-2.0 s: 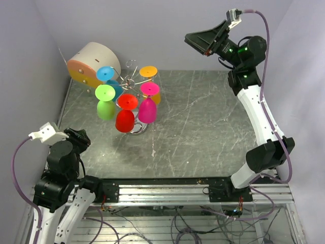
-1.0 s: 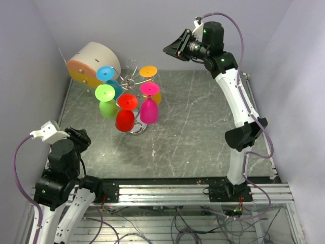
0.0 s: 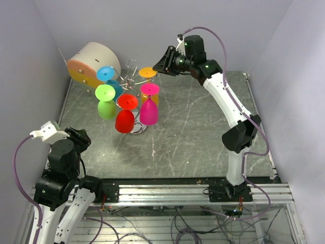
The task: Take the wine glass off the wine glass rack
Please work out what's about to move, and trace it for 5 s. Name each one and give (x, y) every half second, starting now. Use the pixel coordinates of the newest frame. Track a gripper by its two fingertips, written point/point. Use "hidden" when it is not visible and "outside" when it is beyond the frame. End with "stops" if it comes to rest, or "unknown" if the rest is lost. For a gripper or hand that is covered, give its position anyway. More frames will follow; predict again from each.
orange wine glass: (150, 91) (151, 90) (156, 85) (157, 82) (158, 83) (154, 84) (153, 79) (168, 71) (210, 71) (219, 82) (199, 72)
robot's left gripper: (76, 135)/(83, 130) (76, 135)/(83, 130) (76, 135)/(83, 130) (76, 135)/(83, 130) (76, 135)/(83, 130) (76, 135)/(83, 130) (76, 135)/(83, 129) (74, 135)/(85, 128) (97, 105)/(108, 102) (127, 115)/(133, 111) (131, 118)/(136, 113)
robot's right gripper: (153, 69)/(158, 71) (152, 69)/(154, 70) (152, 67)/(153, 68) (154, 66)/(154, 66) (156, 67)/(156, 67) (151, 67)/(151, 68) (146, 65)/(146, 65) (162, 53)/(163, 53) (205, 74)/(205, 73) (209, 99)/(209, 98) (190, 93)/(191, 92)

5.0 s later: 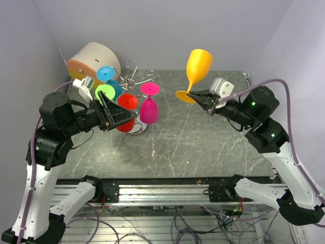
orange wine glass: (197, 71) (183, 70) (160, 92) (151, 99) (147, 102) (145, 108) (144, 115) (141, 124) (140, 129) stops
robot's left gripper: (131, 119)/(136, 114) (132, 120)/(137, 114) (130, 125)/(134, 118) (130, 128)/(131, 120) (131, 130)/(132, 121) (132, 125)/(132, 125) (129, 126)/(129, 126) (118, 131)/(118, 131) (112, 134)/(112, 134) (112, 132)/(112, 132) (111, 129)/(111, 129)
robot's right gripper: (188, 93)/(189, 92) (169, 90)/(169, 89) (147, 130)/(147, 129) (142, 135)/(142, 135) (139, 134)/(139, 133) (135, 137)/(135, 136) (158, 136)/(165, 126) (182, 112)/(183, 111) (168, 86)/(172, 83) (162, 116)/(166, 109) (156, 118)/(159, 113)

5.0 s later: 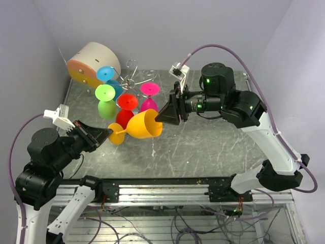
orange wine glass: (139, 127) (141, 119) (169, 82) (208, 63) (216, 93) (211, 104) stops
robot's left gripper: (111, 129)/(111, 129) (111, 129)/(111, 129) (107, 132)/(112, 129) (106, 134)/(111, 131) (105, 137)/(110, 134) (105, 141)/(110, 138) (104, 142)/(110, 139) (104, 144)/(109, 140) (102, 145)/(107, 141) (101, 146)/(106, 143) (101, 147)/(106, 143)
robot's right gripper: (156, 118)/(159, 113) (153, 116)/(154, 115) (192, 73)/(193, 73) (226, 58)/(227, 58) (222, 100)/(222, 100) (221, 103)/(221, 103) (217, 97)/(226, 98) (209, 78)/(211, 79) (167, 86)/(170, 89) (157, 87)/(160, 89) (152, 90)/(155, 92)

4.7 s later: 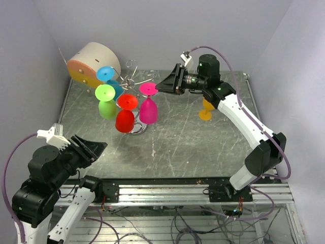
pink wine glass: (149, 107) (148, 107) (147, 102) (151, 96) (152, 98) (148, 100) (154, 94) (174, 80) (195, 67) (175, 64) (146, 88)
robot's left gripper: (100, 146)/(105, 143) (101, 147)/(106, 144) (101, 148)/(106, 145) (101, 148)/(106, 145) (101, 148)/(106, 145) (102, 149)/(106, 145) (102, 149)/(106, 145) (103, 145)/(108, 141) (120, 119)/(125, 112) (129, 114)/(131, 106) (128, 116)/(129, 108)
robot's right gripper: (156, 87)/(158, 89) (152, 90)/(154, 92) (152, 88)/(153, 88) (152, 85)/(153, 85) (155, 86)/(156, 87) (148, 91)/(148, 91) (150, 82)/(151, 82) (179, 76)/(179, 76) (194, 83)/(194, 82) (177, 87)/(178, 86) (139, 129)/(139, 128)

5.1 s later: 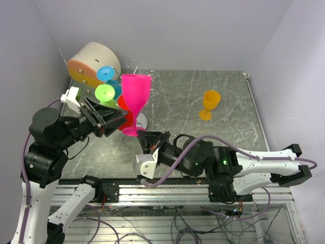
pink wine glass: (136, 99) (149, 94) (141, 100) (138, 110) (136, 121) (137, 129) (139, 127) (140, 124) (140, 123) (153, 99) (201, 52)
robot's left gripper: (126, 119)/(127, 111) (123, 128)/(123, 120) (124, 130)/(124, 121) (124, 126)/(124, 126) (119, 132)/(119, 132) (114, 138)/(114, 138) (114, 134)/(114, 134) (115, 131)/(115, 131) (114, 130)/(114, 130) (113, 133)/(116, 129) (108, 136)/(111, 133)
robot's right gripper: (137, 131)/(137, 130) (143, 127)/(144, 126) (136, 134)/(136, 133) (132, 135)/(132, 134) (174, 122)/(179, 117) (186, 67)/(187, 67) (162, 105)/(165, 100) (156, 115)/(159, 110) (154, 112)/(155, 112) (172, 88)/(172, 87) (218, 46)/(219, 46)

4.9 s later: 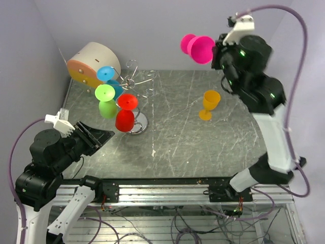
pink wine glass: (198, 48) (227, 84) (231, 98) (226, 102) (225, 103) (227, 106) stops
robot's left gripper: (110, 135)/(113, 132) (99, 143)/(103, 141) (97, 150)/(101, 147) (96, 153)/(100, 150) (96, 154)/(101, 151) (96, 155)/(100, 153) stops
robot's right gripper: (215, 47)/(216, 47) (254, 86)/(255, 86) (242, 98)/(242, 98) (237, 100)/(237, 100) (236, 101)/(237, 102) (234, 101)/(239, 102) (232, 86)/(237, 88) (163, 98)/(165, 100) (145, 101)/(147, 104) (138, 105)/(140, 107) (135, 104)/(137, 107)

